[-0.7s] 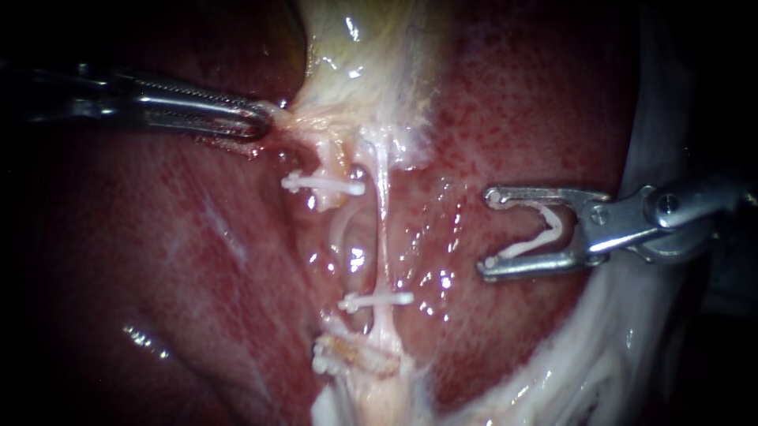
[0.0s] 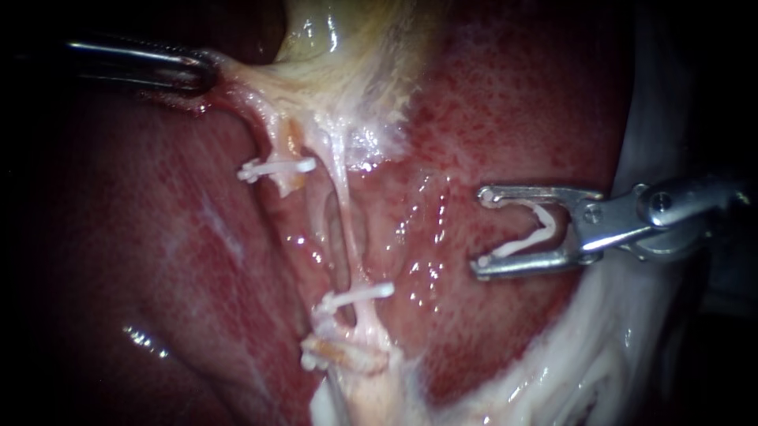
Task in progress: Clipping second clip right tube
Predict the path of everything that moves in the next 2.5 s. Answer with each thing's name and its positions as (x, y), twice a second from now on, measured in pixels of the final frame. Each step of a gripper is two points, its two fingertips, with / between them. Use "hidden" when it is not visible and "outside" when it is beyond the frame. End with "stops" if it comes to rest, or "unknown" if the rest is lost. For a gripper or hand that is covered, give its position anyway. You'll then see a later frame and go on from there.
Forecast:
white surgical clip: (521, 228) (451, 252) (411, 271) (371, 290) (357, 298) (358, 299)
closed white clip: (356, 296) (356, 296) (357, 306) (358, 316) (365, 323) (370, 325)
right gripper: (480, 193)/(474, 269) (411, 226)/(405, 290) (370, 250)/(371, 308) (328, 273)/(336, 326) (311, 296)/(319, 327) (310, 305)/(317, 322)

